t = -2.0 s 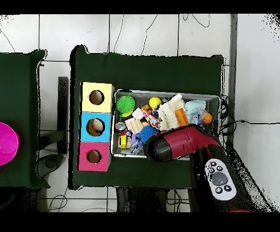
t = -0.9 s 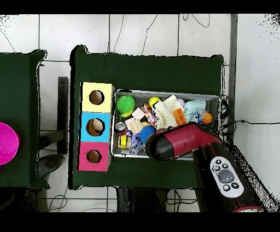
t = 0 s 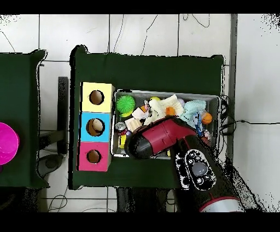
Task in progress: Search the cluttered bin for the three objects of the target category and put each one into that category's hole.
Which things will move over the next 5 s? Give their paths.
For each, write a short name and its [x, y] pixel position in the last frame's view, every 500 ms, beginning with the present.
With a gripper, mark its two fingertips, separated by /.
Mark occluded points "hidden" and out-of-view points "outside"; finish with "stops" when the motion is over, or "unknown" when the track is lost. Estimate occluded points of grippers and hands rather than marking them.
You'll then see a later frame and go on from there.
gripper: [147, 131]/[153, 125] [140, 128]/[147, 122] [132, 128]/[138, 122] [127, 131]/[133, 125] [128, 129]/[135, 124] [131, 128]/[137, 122] [129, 123]/[135, 118] [125, 118]/[131, 112] [129, 117]/[135, 112] [132, 117]/[138, 112] [135, 123]/[140, 117]

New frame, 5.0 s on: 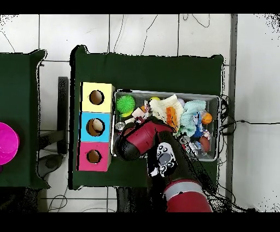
gripper: [135, 123]/[140, 117] [141, 125]/[146, 120] [143, 123]/[149, 118] [137, 115]/[143, 110] [131, 116]/[137, 110] [124, 115]/[129, 109] [125, 113]/[130, 108] [127, 113]/[132, 107] [127, 116]/[131, 110] [128, 118]/[132, 112] [133, 121]/[137, 115]

